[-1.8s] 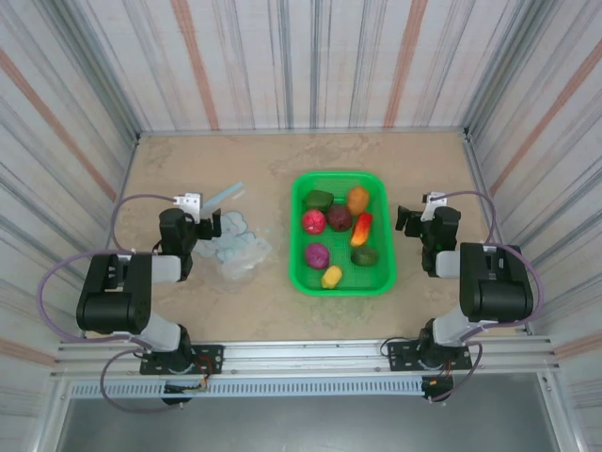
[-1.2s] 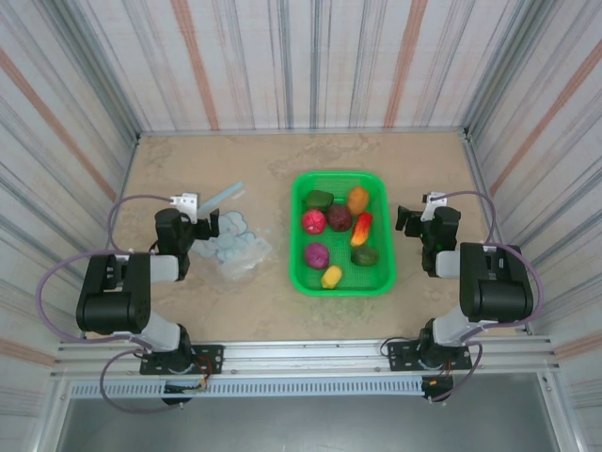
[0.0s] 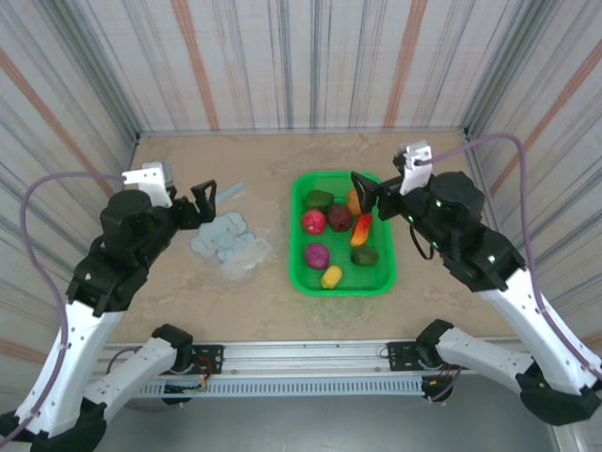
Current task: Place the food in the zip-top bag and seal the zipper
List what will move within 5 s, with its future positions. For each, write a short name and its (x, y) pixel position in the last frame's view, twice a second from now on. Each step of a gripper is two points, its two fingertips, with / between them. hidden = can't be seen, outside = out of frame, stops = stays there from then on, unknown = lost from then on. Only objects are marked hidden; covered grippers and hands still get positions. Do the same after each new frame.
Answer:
clear zip-top bag: (225, 237) (225, 237) (225, 237) (225, 237) (225, 237) (225, 237) (225, 237) (224, 235) (227, 230) (238, 226) (250, 226)
green plastic basket: (341, 233) (341, 233) (341, 228) (343, 211) (346, 196) stops
purple cabbage: (316, 255) (316, 255) (316, 253) (318, 241) (322, 229) stops
small yellow fruit: (331, 277) (331, 277) (331, 273) (334, 255) (340, 238) stops
dark green avocado: (364, 255) (364, 255) (364, 251) (366, 234) (368, 218) (368, 218) (368, 218) (368, 218) (368, 218) hidden hidden
red-orange mango: (361, 229) (361, 229) (362, 225) (363, 209) (364, 193) (364, 193) (364, 193) (364, 193) (364, 193) hidden hidden
green bell pepper: (318, 200) (318, 200) (319, 196) (320, 182) (321, 169) stops
bright red round fruit: (313, 221) (313, 221) (314, 218) (316, 203) (318, 189) stops
dark maroon round fruit: (339, 217) (339, 217) (339, 214) (341, 199) (342, 182) stops
orange-brown potato: (357, 200) (357, 200) (358, 196) (358, 181) (358, 168) stops
robot's left gripper: (179, 189)/(215, 184) (215, 254)/(246, 246) (210, 250)/(242, 242) (208, 239)/(239, 229) (194, 219)/(215, 198) (199, 225)/(205, 200) (205, 224)/(205, 201) (205, 221)/(205, 205) (212, 190)/(212, 190) (262, 185)/(262, 185) (276, 225)/(276, 225)
robot's right gripper: (354, 176)/(394, 161) (321, 274)/(344, 255) (331, 306)/(331, 306) (351, 266)/(351, 266) (371, 239)/(386, 240) (383, 240)/(396, 243) (379, 237)/(393, 238) (373, 235)/(388, 234) (375, 231)/(390, 231) (338, 214)/(351, 212) (299, 227)/(312, 227)

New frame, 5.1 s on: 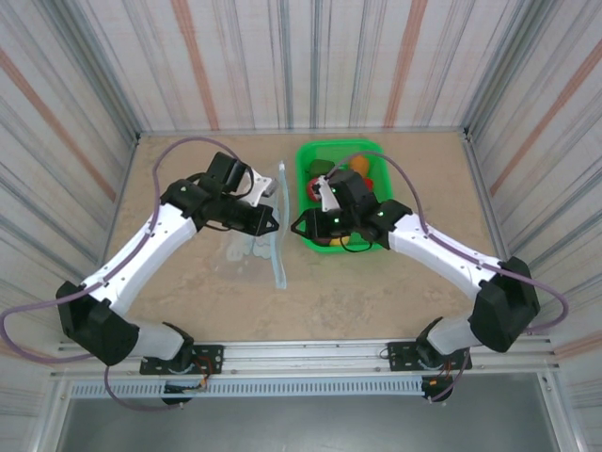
clear zip-top bag: (253, 229) (255, 232) (260, 236) (261, 239) (262, 239) (260, 241) (259, 239) (259, 235) (257, 234) (246, 230) (250, 232)
robot's left gripper: (277, 228)/(277, 228) (279, 231)/(279, 231) (286, 233)/(286, 233) (286, 238)/(287, 239) (282, 239)/(286, 239) (278, 234)/(289, 236) (285, 235)/(288, 236) (261, 220)/(261, 220) (243, 222)/(243, 222) (254, 216)/(254, 216) (257, 199)/(257, 199)
robot's right gripper: (292, 229)/(306, 229) (290, 227)/(302, 227) (295, 225)/(307, 224) (298, 224)/(298, 224) (295, 225)/(295, 225) (292, 227)/(293, 227) (292, 227)/(292, 227) (308, 226)/(308, 226) (301, 214)/(310, 215) (281, 199)/(281, 199) (256, 221)/(274, 224)

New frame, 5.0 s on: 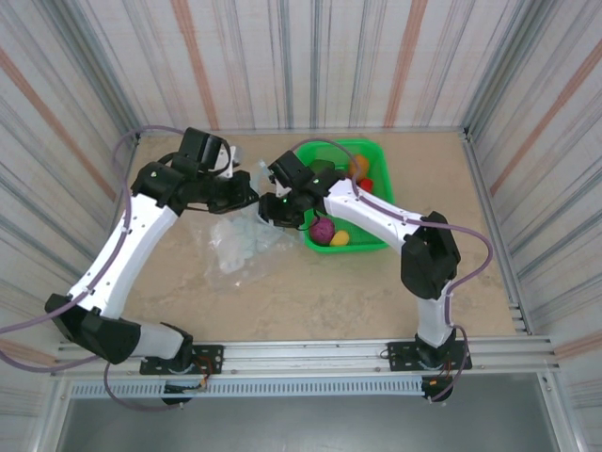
clear zip-top bag: (250, 232) (254, 224) (251, 217) (253, 211) (256, 210) (260, 217) (259, 221) (254, 218) (257, 218) (263, 219) (269, 220)
purple cabbage: (322, 230) (322, 230) (322, 230) (322, 230) (322, 230) (322, 230) (322, 230) (321, 228) (327, 220) (321, 203) (294, 198)
small yellow fruit: (340, 238) (340, 238) (340, 238) (340, 238) (340, 238) (340, 238) (340, 238) (346, 238) (354, 237) stops
robot's left gripper: (257, 199)/(257, 199) (252, 190)/(252, 190) (252, 187)/(252, 187) (251, 195)/(252, 195) (255, 191)/(255, 191) (278, 200)/(278, 200) (257, 201)/(257, 201) (258, 202)/(258, 202) (258, 202)/(259, 202) (269, 204)/(269, 204) (272, 203)/(273, 203)
robot's right gripper: (256, 221)/(274, 224) (263, 218)/(294, 221) (254, 212)/(280, 214) (252, 204)/(258, 205) (285, 184)/(289, 185) (332, 200)/(354, 205) (322, 214)/(345, 226) (316, 213)/(334, 234) (319, 215)/(331, 230) (325, 181)/(341, 192) (282, 191)/(300, 194)

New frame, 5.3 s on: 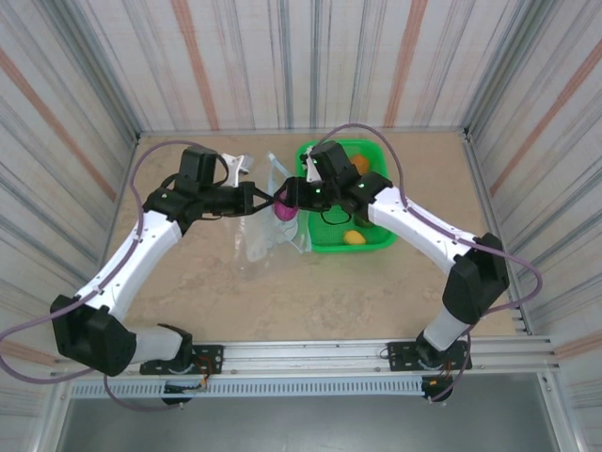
purple cabbage: (287, 205) (243, 245) stops
small yellow fruit: (354, 237) (354, 237) (354, 237) (354, 237) (352, 238) (349, 237) (347, 236) (346, 237) (331, 226) (308, 207) (283, 204)
robot's right gripper: (276, 198)/(294, 201) (267, 200)/(291, 204) (311, 194)/(331, 199) (337, 228)/(365, 228) (340, 236)/(363, 237) (341, 228)/(356, 228) (337, 212)/(358, 213) (332, 236)/(354, 235) (338, 235)/(348, 234) (322, 185)/(333, 185) (275, 199)/(286, 199)

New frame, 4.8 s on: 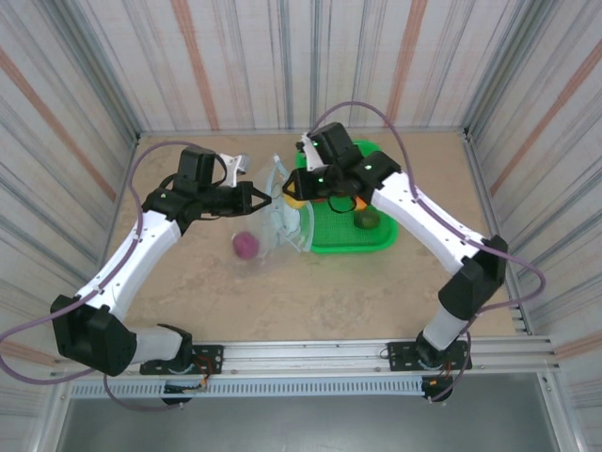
clear zip-top bag: (271, 218) (270, 216) (271, 215) (273, 215) (273, 215) (273, 215) (273, 215) (275, 217) (278, 219) (286, 227) (294, 235)
purple cabbage: (245, 246) (247, 249) (249, 251) (250, 250) (250, 250) (250, 250) (250, 250) (251, 251) (251, 252) (266, 260) (281, 269)
small yellow fruit: (293, 196) (267, 217) (247, 233) (248, 233) (249, 233) (249, 233) (249, 233) (250, 233) (252, 233) (265, 242) (277, 251)
dark green avocado: (367, 218) (367, 218) (367, 218) (367, 218) (367, 218) (366, 218) (358, 218) (353, 200) (350, 178) (320, 193) (288, 214)
robot's left gripper: (270, 201)/(270, 201) (267, 198)/(268, 198) (264, 196)/(265, 196) (269, 199)/(269, 199) (270, 199)/(270, 199) (270, 199)/(270, 199) (270, 199)/(270, 199) (270, 199)/(270, 199) (276, 204)/(276, 204) (282, 213)/(282, 213) (276, 213)/(276, 213)
robot's right gripper: (286, 190)/(297, 189) (261, 201)/(276, 202) (262, 198)/(279, 200) (311, 182)/(324, 184) (349, 204)/(370, 204) (350, 217)/(377, 212) (344, 221)/(365, 218) (344, 216)/(363, 215) (342, 182)/(362, 184) (293, 201)/(311, 198) (271, 218)/(292, 217)

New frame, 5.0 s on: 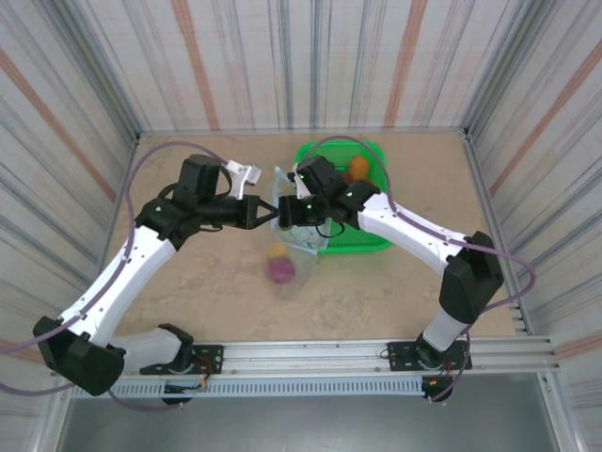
clear zip-top bag: (294, 235) (285, 229) (273, 212) (282, 221) (277, 222) stops
purple cabbage: (281, 269) (276, 265) (262, 245) (255, 247) stops
small yellow fruit: (277, 251) (276, 248) (258, 228) stops
dark green avocado: (288, 214) (268, 240) (262, 218) (275, 224) hidden hidden hidden hidden hidden hidden hidden
red-orange mango: hidden hidden hidden (362, 196) (362, 196) (361, 196) (358, 197) (335, 191) (312, 202) (289, 223) (277, 234)
robot's left gripper: (277, 213)/(277, 213) (268, 208)/(268, 208) (257, 189)/(257, 189) (287, 201)/(288, 201) (272, 207)/(272, 207) (272, 205)/(272, 205) (273, 205)/(273, 205) (276, 205)/(276, 205) (281, 209)/(281, 208) (282, 207)/(282, 206) (271, 202)/(271, 202)
robot's right gripper: (271, 218)/(292, 217) (271, 215)/(293, 215) (306, 184)/(330, 183) (356, 188)/(378, 192) (355, 194)/(371, 197) (354, 194)/(370, 197) (359, 200)/(370, 202) (347, 187)/(358, 189) (297, 205)/(308, 202) (279, 218)/(294, 216) (270, 214)/(293, 213)

